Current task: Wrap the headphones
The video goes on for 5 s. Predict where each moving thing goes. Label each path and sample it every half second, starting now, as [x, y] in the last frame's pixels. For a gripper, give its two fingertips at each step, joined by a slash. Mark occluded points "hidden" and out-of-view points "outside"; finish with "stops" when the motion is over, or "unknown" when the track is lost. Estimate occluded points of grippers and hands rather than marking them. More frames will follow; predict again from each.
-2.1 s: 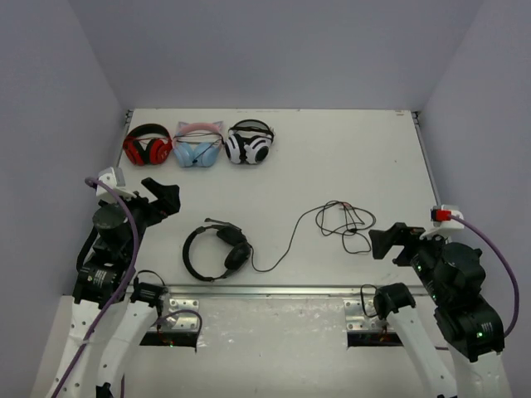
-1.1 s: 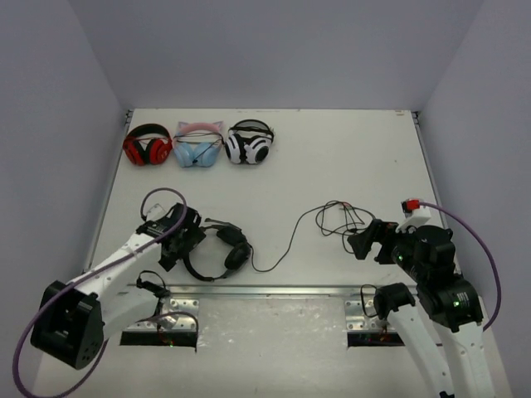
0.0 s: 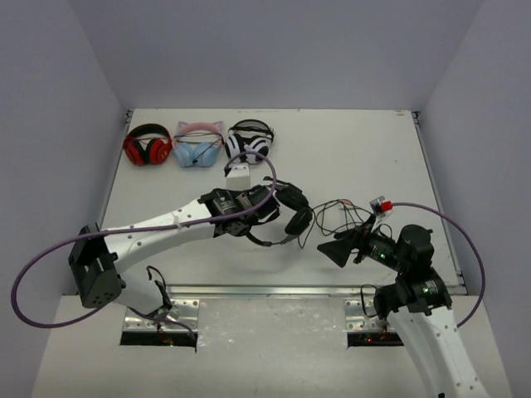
black wired headset: [276, 212] [267, 176] [256, 167] [255, 161] [259, 161] [263, 163] [254, 192] [286, 241] [298, 268] [294, 236] [270, 168]
robot's left gripper: [238, 216]/[239, 216] [222, 183]/[223, 183] [208, 173]/[209, 173] [204, 160]/[205, 160] [211, 165]/[212, 165] [216, 166]/[217, 166] [210, 186]/[211, 186] [264, 233]/[265, 233] [274, 243]/[275, 244] [264, 208]/[264, 209] [251, 155]/[252, 155]
robot's right gripper: [318, 245]/[334, 235] [294, 234]/[304, 218] [274, 217]/[285, 204] [281, 225]/[291, 204] [290, 217]/[307, 196] [284, 215]/[290, 207] [312, 205]/[312, 205] [311, 195]/[313, 192] [301, 198]/[302, 197] [293, 204]/[295, 201] [261, 205]/[262, 203]

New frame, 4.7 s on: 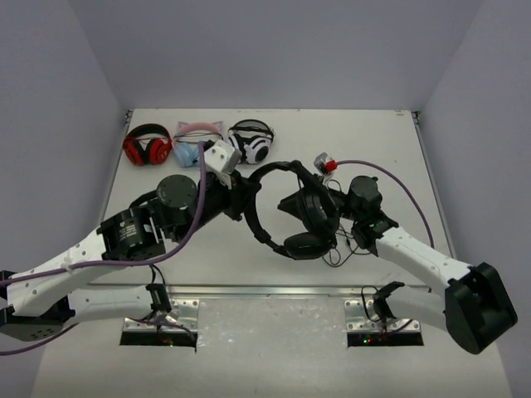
black wired headset: [294, 212] [249, 127] [227, 107] [255, 173] [288, 218] [293, 224] [283, 213] [280, 175] [278, 137] [276, 137] [274, 139]
robot's left gripper: [259, 183]/[260, 184] [217, 120]/[218, 120] [177, 116]/[178, 115] [212, 165]/[213, 165] [258, 196]/[259, 196] [272, 196]/[272, 197] [247, 181]/[248, 182] [246, 147]/[247, 147] [226, 119]/[228, 119] [226, 130]/[228, 130] [222, 133]/[224, 133]
robot's right gripper: [278, 205]/[280, 201] [262, 228]/[262, 227] [274, 237]/[274, 236] [286, 203]/[286, 202] [318, 164]/[318, 163] [328, 156]/[328, 155] [294, 173]/[294, 173] [255, 186]/[256, 184] [245, 200]/[246, 198] [234, 200]/[243, 188] [271, 246]/[278, 230]

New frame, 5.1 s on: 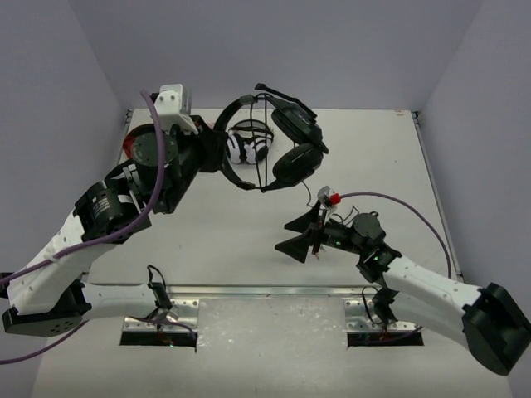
black wired headset: [273, 139] [275, 150] [278, 154] [254, 132] [259, 124] [253, 153] [268, 195] [286, 204] [287, 217] [284, 187] [283, 144]
robot's left gripper: [223, 133]/[225, 133] [227, 141]/[229, 141] [233, 144]/[235, 144] [203, 131]/[204, 131] [204, 120]/[206, 119] [204, 156]/[205, 155] [233, 179]/[234, 180] [253, 179]/[254, 180] [258, 189]/[259, 190] [254, 173]/[255, 174] [243, 130]/[245, 130]
robot's right gripper: [275, 244]/[283, 226] [274, 197]/[294, 174] [272, 188]/[286, 174] [280, 203]/[280, 203] [263, 243]/[263, 243] [255, 244]/[255, 243] [283, 184]/[284, 183] [313, 149]/[317, 145] [322, 141]/[325, 139] [301, 169]/[302, 169] [240, 182]/[241, 180]

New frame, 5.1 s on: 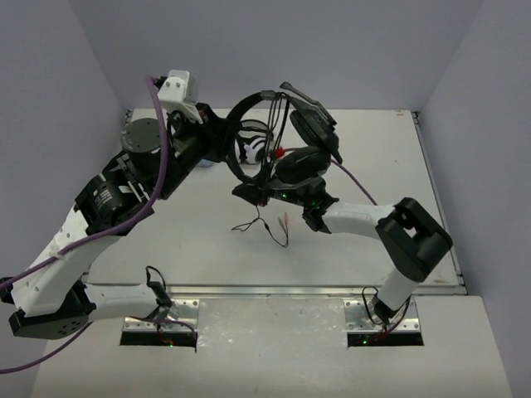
black wired headset: [283, 138] [249, 95] [240, 107] [252, 169] [274, 205] [288, 219] [274, 186] [254, 123] [244, 111] [253, 150] [279, 196]
robot's left gripper: [237, 122]/[239, 122] [181, 86]/[183, 86] [171, 98]/[172, 97] [206, 155]/[207, 156] [252, 182]/[253, 183] [264, 187]/[265, 188] [238, 147]/[240, 148] [202, 109]/[204, 108] [200, 104]/[201, 103] [201, 155]/[202, 155] [250, 179]/[251, 179]
robot's right gripper: [233, 190]/[234, 188] [235, 222]/[235, 222] [251, 241]/[251, 241] [268, 198]/[269, 197] [323, 145]/[324, 145] [327, 153]/[328, 153] [286, 179]/[287, 178] [235, 209]/[235, 209] [241, 256]/[241, 255] [251, 240]/[251, 239] [309, 168]/[310, 167]

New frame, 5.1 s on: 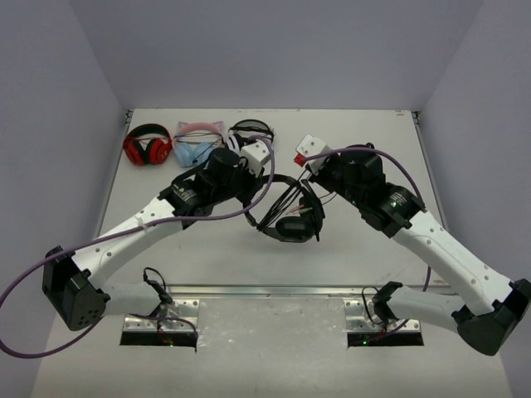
black wired headset: [287, 210] [280, 224] [278, 203] [272, 178] [259, 165] [249, 165] [251, 172] [266, 181] [273, 193] [276, 212] [277, 218]
robot's left gripper: [260, 185]/[261, 186] [259, 190]/[259, 192] [247, 172]/[248, 173] [236, 160]/[237, 160] [216, 152]/[218, 152] [198, 161]/[199, 160] [201, 173]/[203, 172] [222, 176]/[224, 176] [233, 184]/[235, 184] [243, 199]/[245, 199] [246, 211]/[248, 211]
robot's right gripper: [317, 163]/[318, 162] [332, 151]/[333, 150] [298, 185]/[299, 185] [252, 211]/[252, 210] [252, 218]/[252, 217] [231, 219]/[232, 218] [238, 221]/[240, 220] [257, 227]/[259, 224] [264, 231]/[265, 228] [265, 240]/[266, 239] [268, 247]/[268, 246]

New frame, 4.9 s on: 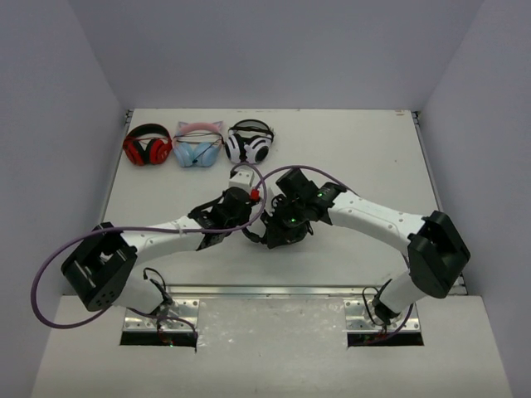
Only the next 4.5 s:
robot's left gripper: [247, 210]/[248, 210] [240, 208]/[241, 208] [245, 210]/[246, 210] [244, 214]/[246, 214] [239, 212]/[249, 211] [234, 205]/[262, 205] [183, 194]/[213, 179] [127, 207]/[157, 189] [117, 203]/[146, 184] [119, 204]/[148, 185]
robot's right gripper: [269, 247]/[269, 245] [264, 244]/[265, 242] [268, 248]/[271, 244] [274, 263]/[284, 257] [283, 262]/[299, 247] [303, 261]/[324, 249] [336, 245]/[363, 241] [381, 230]/[417, 231] [373, 230]/[409, 228] [365, 233]/[400, 229]

